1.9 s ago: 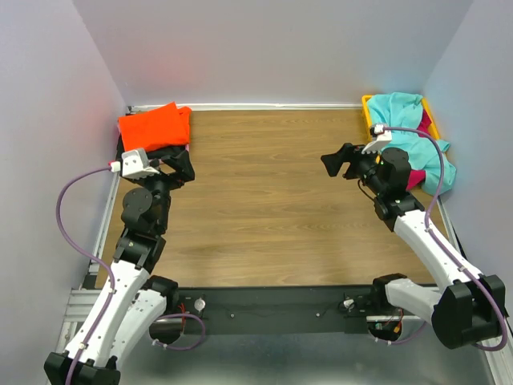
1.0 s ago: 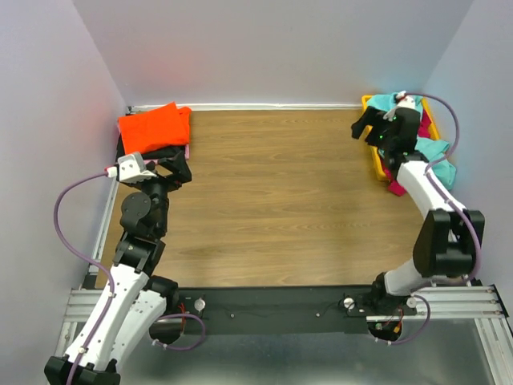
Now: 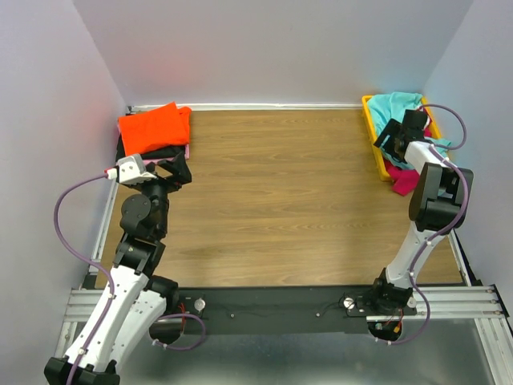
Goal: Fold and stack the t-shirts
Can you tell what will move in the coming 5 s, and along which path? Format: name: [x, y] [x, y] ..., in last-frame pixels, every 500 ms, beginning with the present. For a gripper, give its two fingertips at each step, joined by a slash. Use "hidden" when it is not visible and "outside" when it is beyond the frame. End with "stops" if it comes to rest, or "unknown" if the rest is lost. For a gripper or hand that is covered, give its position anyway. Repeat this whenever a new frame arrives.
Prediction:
turquoise t-shirt: [407, 135] [406, 135] [406, 135] [406, 135] [378, 135] [258, 152] [244, 191] [244, 191] [252, 185] [262, 180] [270, 175]
robot's left gripper: [154, 161]/[181, 153] [153, 161]/[180, 153] [153, 161]/[180, 153] [154, 161]/[181, 153] [154, 161]/[181, 153] [154, 161]/[181, 153] [163, 164]/[190, 155] [160, 163]/[187, 154] [151, 169]/[175, 155] stops
robot's right gripper: [379, 145]/[397, 156] [388, 146]/[405, 158] [386, 149]/[399, 159] [394, 147]/[394, 147] [375, 64]/[375, 64] [326, 75]/[326, 75] [323, 137]/[345, 143] [235, 204]/[252, 198] [210, 230]/[227, 220] [240, 216]/[258, 210] [261, 208]/[281, 202]

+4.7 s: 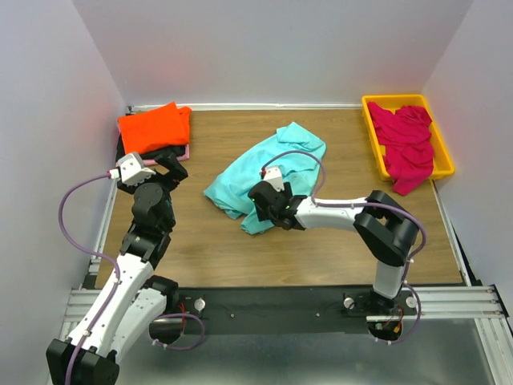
turquoise t-shirt: [269, 176] [271, 174] [273, 172] [273, 172] [272, 173] [272, 176] [273, 178] [273, 178] [273, 178] [273, 173] [276, 169]
robot's left gripper: [148, 169]/[172, 155] [149, 170]/[174, 155] [149, 170]/[173, 155] [149, 170]/[173, 155] [149, 170]/[173, 155] [171, 169]/[195, 160] [173, 169]/[197, 160] [173, 169]/[197, 160] [172, 168]/[196, 158] [171, 167]/[196, 158] [197, 168]/[222, 163]
robot's right gripper: [263, 209]/[283, 204] [253, 218]/[272, 212] [252, 224]/[263, 220] [257, 222]/[257, 222] [275, 199]/[275, 199] [325, 187]/[325, 187] [275, 227]/[285, 225] [264, 234]/[278, 232] [270, 234]/[277, 233] [277, 229]/[277, 229] [327, 169]/[327, 169]

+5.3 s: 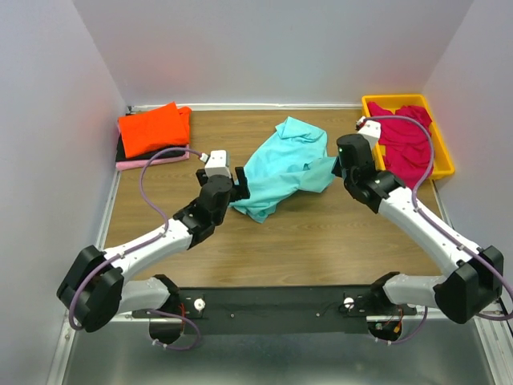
turquoise t-shirt: [284, 168] [287, 164] [291, 158] [291, 158] [291, 158] [291, 158] [290, 156] [285, 152] [282, 165] [261, 173] [249, 123]
robot's left gripper: [222, 180]/[246, 179] [230, 197]/[252, 198] [252, 208]/[270, 211] [269, 209]/[284, 211] [266, 207]/[278, 207] [267, 208]/[273, 208] [256, 196]/[256, 196] [174, 159]/[174, 159] [144, 137]/[144, 137] [167, 99]/[167, 99] [137, 76]/[137, 76]
robot's right gripper: [343, 160]/[343, 160] [337, 134]/[337, 134] [326, 100]/[326, 100] [324, 103]/[324, 103] [324, 103]/[324, 103] [325, 103]/[325, 103] [334, 98]/[334, 98] [377, 83]/[377, 83] [400, 78]/[400, 78] [354, 80]/[354, 80] [383, 50]/[383, 50]

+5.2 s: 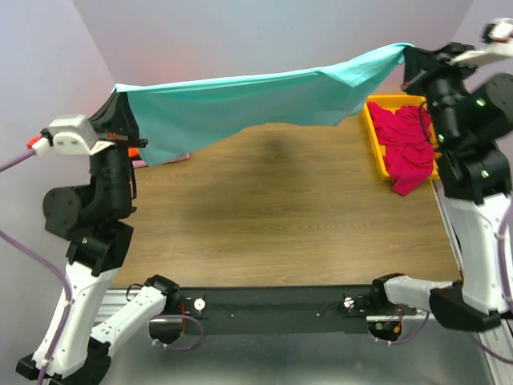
turquoise t-shirt: [244, 103] [265, 156] [282, 183] [292, 198] [293, 197] [293, 197] [293, 197] [293, 189] [288, 181] [285, 177] [285, 177]
robot's left gripper: [123, 86]/[123, 86] [114, 98]/[114, 98] [186, 104]/[186, 104] [188, 103]/[214, 101] [216, 155]/[239, 155] [230, 173]/[251, 173] [231, 178]/[250, 178] [229, 182]/[248, 181] [224, 178]/[242, 176] [220, 176]/[238, 174] [207, 204]/[225, 198]
robot's right gripper: [408, 46]/[408, 46] [435, 45]/[435, 45] [365, 67]/[365, 67] [336, 99]/[360, 106] [330, 152]/[352, 161] [327, 165]/[348, 173] [322, 166]/[343, 175] [317, 156]/[337, 165] [310, 147]/[329, 154] [304, 143]/[323, 150] [319, 116]/[339, 124]

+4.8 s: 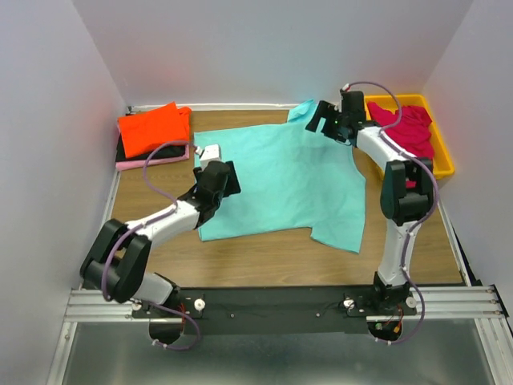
robot's left gripper: [215, 183]/[234, 179] [203, 213]/[219, 203] [197, 235]/[211, 224] [203, 240]/[212, 233] [207, 239]/[211, 235] [206, 239]/[212, 233] [204, 243]/[211, 236] [204, 244]/[210, 237] [203, 245]/[209, 238] [202, 244]/[208, 237] [204, 238]/[205, 237]
robot's right gripper: [308, 128]/[327, 135] [337, 127]/[357, 137] [350, 136]/[367, 147] [355, 135]/[371, 147] [355, 136]/[371, 149] [357, 136]/[372, 148] [363, 137]/[377, 150] [366, 139]/[378, 153] stops

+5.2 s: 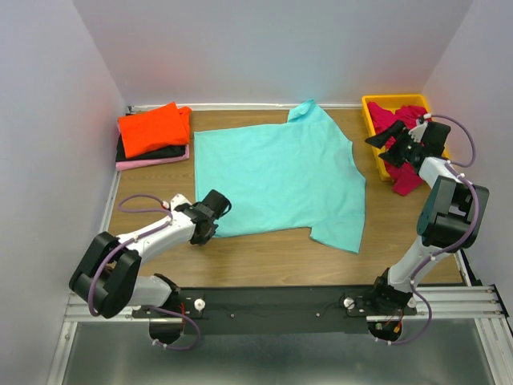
robot's left gripper: [205, 236]/[205, 236] [207, 226]/[207, 226] [208, 214]/[208, 214] [213, 202]/[213, 202] [217, 192]/[217, 192] [202, 190]/[202, 190] [195, 188]/[195, 188] stops
robot's right gripper: [367, 141]/[379, 154] [368, 139]/[380, 153] [342, 137]/[356, 148] [322, 159]/[340, 168] [332, 179]/[353, 189] [343, 198]/[365, 209] [342, 215]/[364, 226] [329, 227]/[349, 236] [324, 248]/[343, 255] [332, 247]/[345, 254] [336, 250]/[338, 251]

